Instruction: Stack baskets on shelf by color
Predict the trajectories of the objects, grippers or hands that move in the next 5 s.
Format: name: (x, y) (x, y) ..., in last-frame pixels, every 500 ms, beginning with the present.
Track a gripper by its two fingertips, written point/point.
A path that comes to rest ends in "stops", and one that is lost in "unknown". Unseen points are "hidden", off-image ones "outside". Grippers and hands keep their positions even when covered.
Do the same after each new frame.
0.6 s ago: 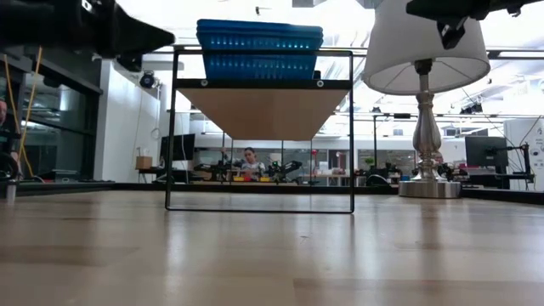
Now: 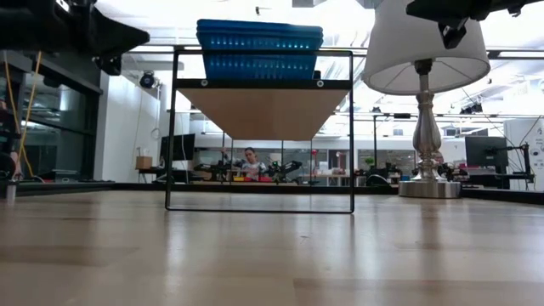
robot's left gripper: (149, 38)/(149, 38) (148, 61)/(148, 61) (148, 84)/(148, 84) stops
robot's right gripper: (406, 8)/(406, 8) (407, 10)/(407, 10) (412, 20)/(412, 20) (421, 45)/(421, 45) (430, 52)/(430, 52) (431, 67)/(431, 67) (430, 74)/(430, 74) stops

